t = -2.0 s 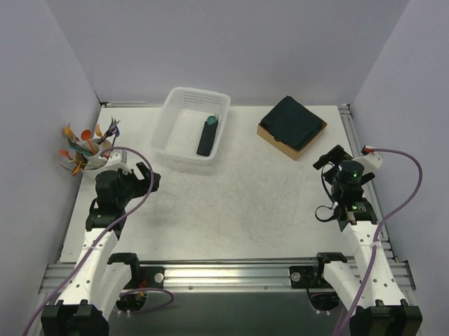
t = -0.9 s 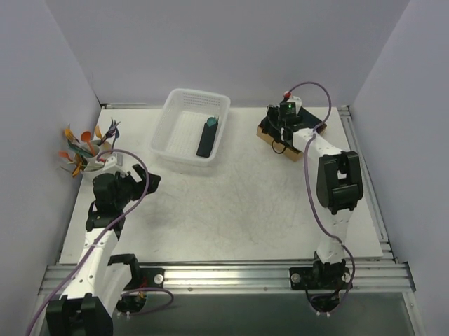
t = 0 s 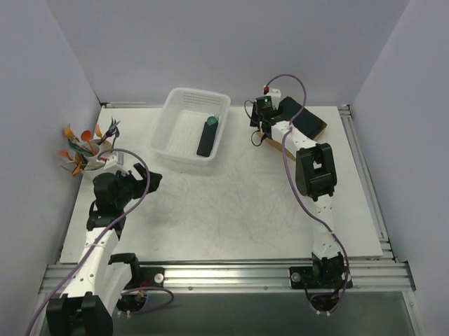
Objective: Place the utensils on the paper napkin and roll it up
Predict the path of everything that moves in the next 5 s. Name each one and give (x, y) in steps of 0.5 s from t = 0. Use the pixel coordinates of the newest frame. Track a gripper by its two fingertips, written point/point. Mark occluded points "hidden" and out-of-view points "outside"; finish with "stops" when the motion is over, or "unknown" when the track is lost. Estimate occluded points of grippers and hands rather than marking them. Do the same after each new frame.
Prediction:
robot's right gripper: (257, 119)/(269, 121) (262, 120)/(265, 121) (263, 120)/(266, 120) (265, 120)/(266, 120) (266, 117)/(267, 117) (265, 116)/(267, 116) (262, 112)/(271, 112) (263, 112)/(272, 113) (266, 116)/(267, 116) (266, 117)/(266, 117) (262, 109)/(262, 109)

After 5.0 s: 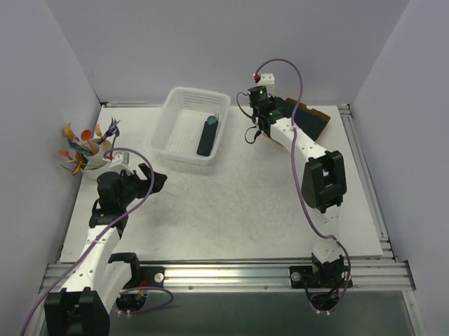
dark paper napkin: (297, 122) (296, 123) (296, 123) (296, 123) (296, 123) (278, 146) (255, 176) (244, 195) stops
robot's left gripper: (149, 181)/(166, 176) (149, 181)/(167, 176) (149, 181)/(167, 176) (150, 182)/(167, 176) (150, 182)/(167, 177) (149, 180)/(166, 175) (146, 180)/(164, 175) (151, 180)/(168, 176) (189, 189)/(207, 192) (219, 200)/(219, 200) (230, 203)/(230, 203)
robot's right gripper: (263, 109)/(263, 109) (254, 138)/(265, 136) (251, 133)/(264, 129) (259, 125)/(269, 121) (264, 123)/(264, 123) (255, 129)/(255, 129) (238, 179)/(238, 179) (212, 228)/(222, 220) (249, 182)/(249, 182) (259, 179)/(259, 179) (259, 176)/(259, 176)

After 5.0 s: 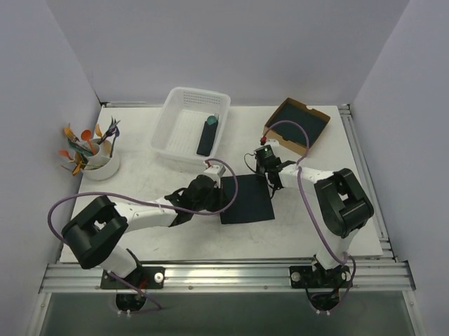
dark paper napkin: (245, 199) (245, 198) (247, 199) (241, 208) (235, 214) (235, 214) (236, 207) (235, 199) (235, 191) stops
rolled napkin with teal utensils: (208, 136) (208, 136) (208, 136) (208, 136) (208, 136) (208, 136) (208, 136) (208, 136) (208, 136) (210, 131) (213, 126)
robot's left gripper: (230, 203)/(230, 203) (228, 219)/(228, 219) (218, 222)/(218, 222) (208, 217)/(208, 217) (202, 213)/(202, 213) (203, 219)/(203, 219) (203, 207)/(203, 207) (202, 192)/(202, 192) (196, 185)/(197, 185) (205, 164)/(205, 164) (193, 158)/(200, 157)
robot's right gripper: (259, 176)/(259, 176) (260, 175)/(260, 175) (266, 179)/(266, 179) (265, 195)/(265, 195) (263, 210)/(263, 210) (261, 211)/(261, 211) (262, 205)/(262, 205) (262, 188)/(262, 188) (254, 180)/(262, 184) (248, 164)/(259, 169) (245, 160)/(257, 163)

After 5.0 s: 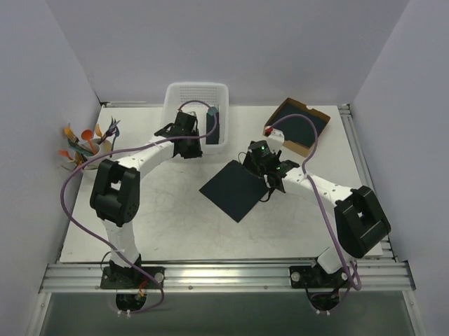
robot's left gripper: (196, 156)/(201, 155) (166, 156)/(188, 151) (122, 147)/(147, 141) (112, 133)/(133, 132) (112, 135)/(129, 135) (111, 140)/(122, 140) (111, 140)/(119, 140) (110, 141)/(115, 142) (110, 142)/(111, 142) (114, 135)/(115, 135) (128, 128)/(129, 128)
robot's right gripper: (246, 161)/(258, 165) (233, 149)/(246, 151) (223, 152)/(237, 150) (223, 162)/(235, 161) (220, 165)/(232, 165) stops

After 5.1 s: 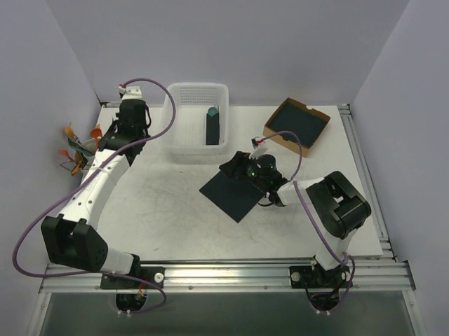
blue fork: hidden (194, 171) (225, 184) (238, 185) (237, 188) (234, 184) stops
robot's left gripper: (134, 130)/(135, 130) (193, 162)/(194, 162) (225, 176)/(226, 176) (239, 178)/(240, 178) (237, 181)/(238, 181) (235, 179)/(235, 179) (236, 178)/(237, 178) (232, 178)/(236, 178) (231, 179)/(239, 178) (214, 183)/(222, 183) (138, 162)/(152, 157)
robot's right gripper: (220, 167)/(231, 167) (232, 154)/(244, 155) (252, 151)/(263, 156) (256, 149)/(267, 154) (256, 148)/(267, 154) (255, 149)/(266, 154) (255, 150)/(266, 155) (255, 150)/(266, 155) (254, 149)/(264, 154) (253, 149)/(263, 153) (249, 151)/(259, 154)

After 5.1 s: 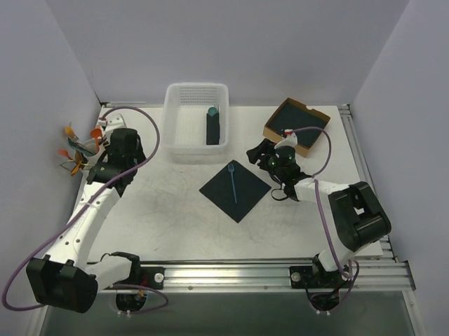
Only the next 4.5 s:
orange spoon: (96, 141) hidden hidden (96, 141) (96, 141) (96, 141) (96, 141) (95, 138) (90, 130) (86, 123)
robot's left gripper: (125, 159)/(138, 154) (98, 147)/(112, 140) (80, 132)/(96, 123) (87, 126)/(98, 123) (88, 132)/(102, 130) (87, 131)/(100, 130) (89, 133)/(101, 132) (92, 131)/(96, 130) (81, 119)/(83, 119) (76, 112)/(77, 112)
robot's right gripper: (248, 152)/(257, 156) (245, 153)/(255, 156) (244, 153)/(253, 157) (243, 154)/(252, 158) (241, 157)/(250, 161) stops

